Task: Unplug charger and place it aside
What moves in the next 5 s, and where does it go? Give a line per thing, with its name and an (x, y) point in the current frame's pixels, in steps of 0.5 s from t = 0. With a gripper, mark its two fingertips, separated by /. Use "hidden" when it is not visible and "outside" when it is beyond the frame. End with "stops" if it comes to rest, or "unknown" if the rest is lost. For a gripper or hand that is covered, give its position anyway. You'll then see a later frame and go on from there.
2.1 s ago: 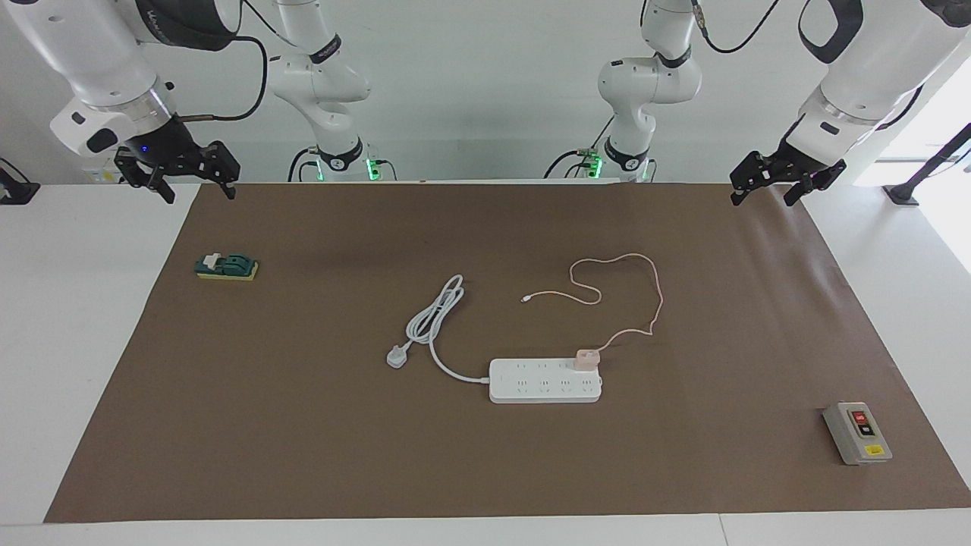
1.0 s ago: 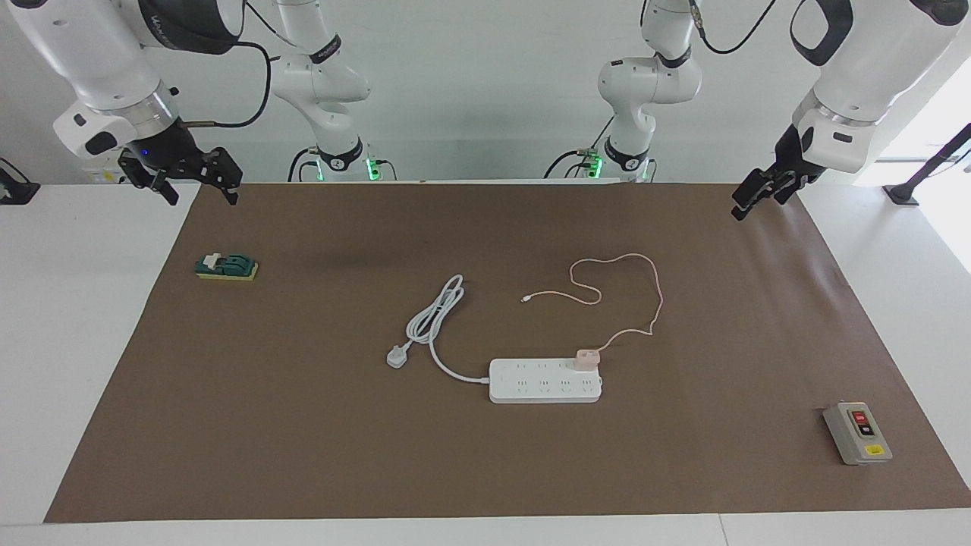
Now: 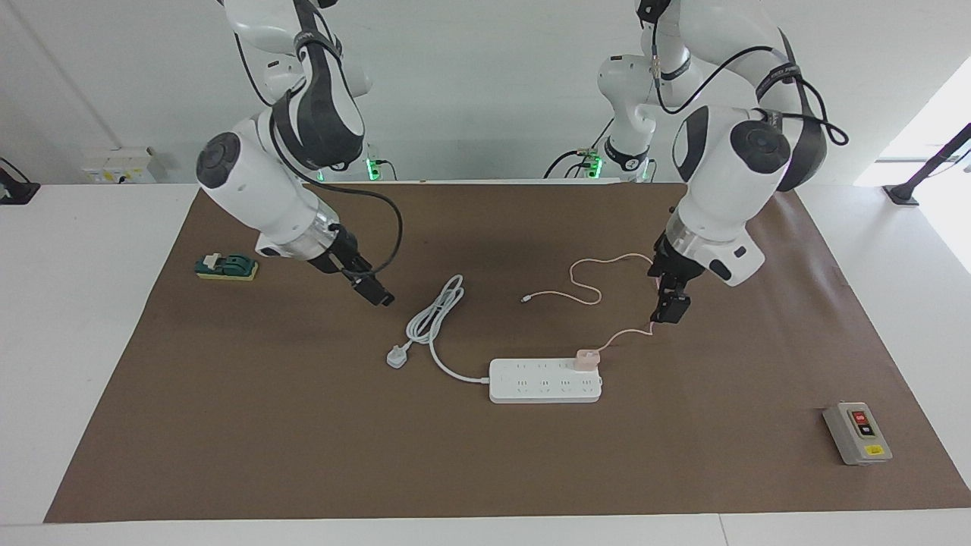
robot's left gripper: (659, 318)/(655, 277) (616, 362)/(607, 320) (592, 366)/(585, 325) (592, 365)/(586, 325) (589, 370)/(582, 330) (588, 373)/(581, 334) (588, 370)/(583, 340) (588, 369)/(584, 343) (589, 368)/(585, 347) stops
robot's right gripper: (368, 271)/(388, 300) (453, 307)/(456, 347) (479, 326)/(483, 368) (510, 359)/(513, 402) (524, 359)/(529, 401) (520, 363)/(524, 405) (513, 361)/(517, 404) (516, 359)/(521, 401) stops

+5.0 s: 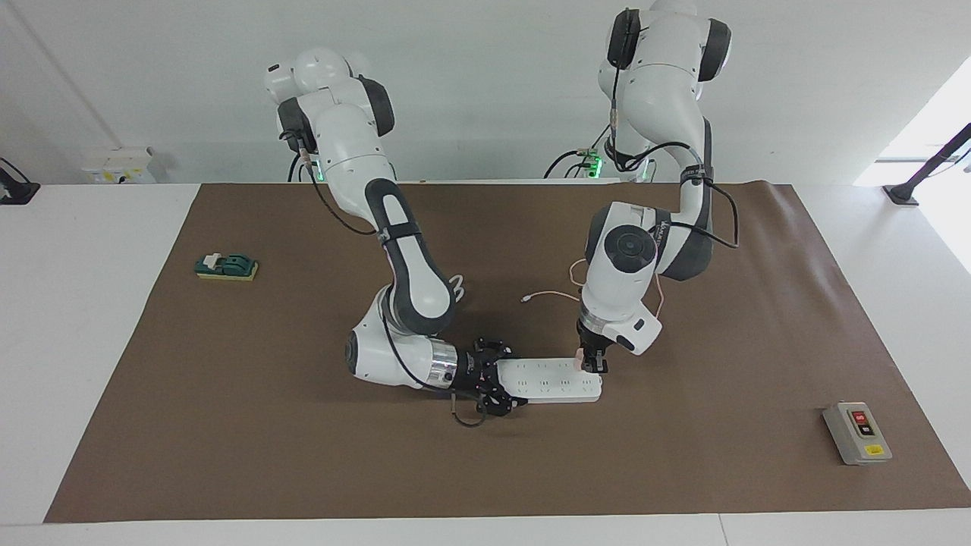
pink charger: (587, 359) (594, 349) (601, 338) (609, 327) (650, 290) (680, 272) (689, 277) (698, 285) (707, 293) stops
robot's left gripper: (588, 367)/(586, 354) (589, 367)/(586, 354) (600, 340)/(598, 327) (602, 331)/(609, 320) (648, 288)/(660, 282) (673, 267)/(687, 266) (693, 268)/(707, 267) (715, 262)/(754, 259) (755, 241)/(797, 236) (772, 212)/(817, 206) (752, 217)/(798, 213)
robot's right gripper: (519, 361)/(525, 400) (519, 362)/(525, 400) (519, 362)/(525, 400) (522, 358)/(528, 399) (521, 352)/(526, 395) (453, 320)/(462, 361) (356, 287)/(385, 317) (230, 270)/(279, 281) (158, 222)/(217, 223) (159, 182)/(215, 183) (158, 187)/(216, 188)

